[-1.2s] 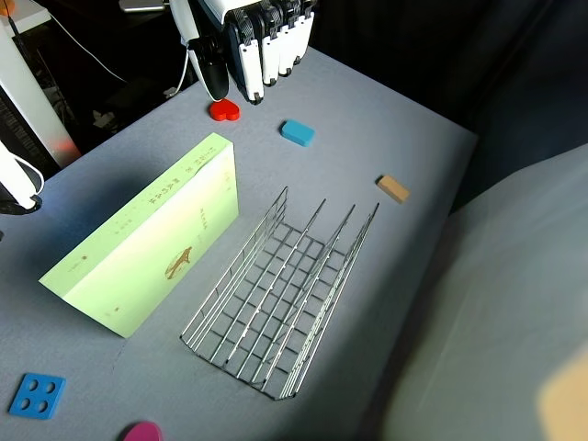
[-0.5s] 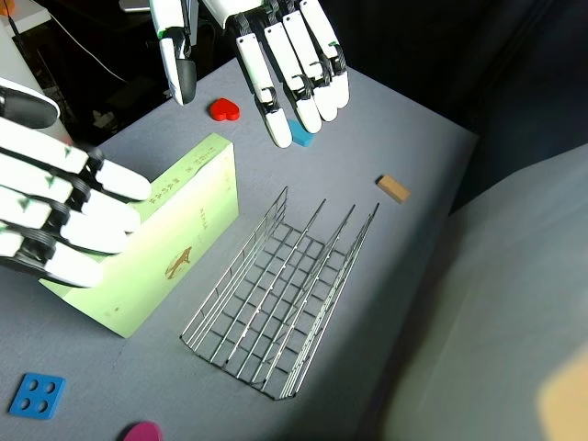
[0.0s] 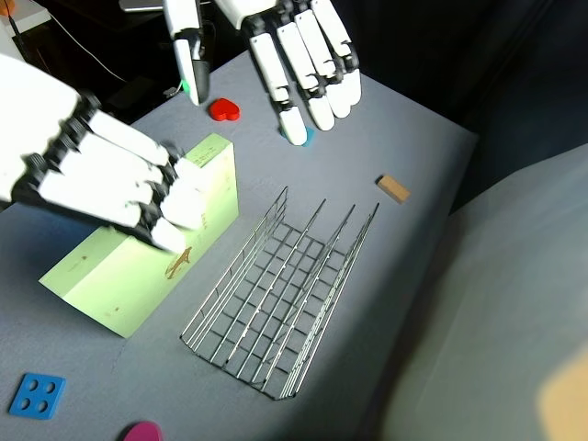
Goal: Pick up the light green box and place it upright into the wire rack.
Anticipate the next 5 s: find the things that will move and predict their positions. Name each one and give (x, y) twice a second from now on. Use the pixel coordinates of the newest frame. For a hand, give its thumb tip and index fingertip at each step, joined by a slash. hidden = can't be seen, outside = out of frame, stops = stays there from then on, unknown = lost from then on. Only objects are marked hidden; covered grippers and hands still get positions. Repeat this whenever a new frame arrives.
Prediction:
light green box: (150, 233) (150, 233) (150, 233) (150, 233) (150, 234) (133, 234) (149, 221) (187, 209) (232, 215) (241, 222) (245, 231)
left robot hand: (115, 142)/(203, 177) (143, 165)/(229, 195) (147, 180)/(230, 205) (153, 192)/(230, 220) (160, 199)/(213, 220) (144, 195)/(191, 217) (156, 171)/(216, 193) (188, 148)/(262, 166) (236, 154)/(308, 166) (245, 165)/(312, 177) (247, 183)/(308, 196)
right robot hand: (199, 103)/(300, 143) (241, 97)/(335, 129) (259, 89)/(350, 115) (261, 89)/(350, 115) (264, 89)/(352, 114) stops

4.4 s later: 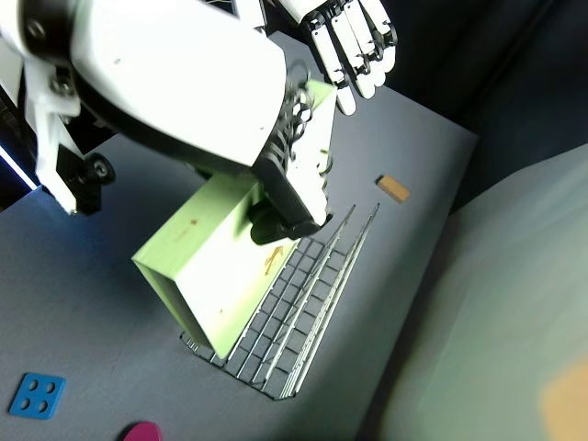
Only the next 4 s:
light green box: (241, 220) (244, 229) (248, 239) (250, 250) (248, 266) stops
left robot hand: (244, 162)/(313, 173) (247, 180)/(309, 192) (249, 198)/(305, 211) (250, 216)/(300, 232) (248, 237)/(296, 255) (243, 237)/(303, 255) (206, 210)/(280, 245) (160, 176)/(251, 233) (115, 143)/(221, 221)
right robot hand: (266, 86)/(349, 113) (267, 87)/(349, 113) (268, 87)/(350, 113) (266, 88)/(347, 115) (251, 92)/(334, 122) (228, 100)/(312, 135) (216, 103)/(300, 141) (207, 105)/(291, 145) (198, 107)/(282, 149)

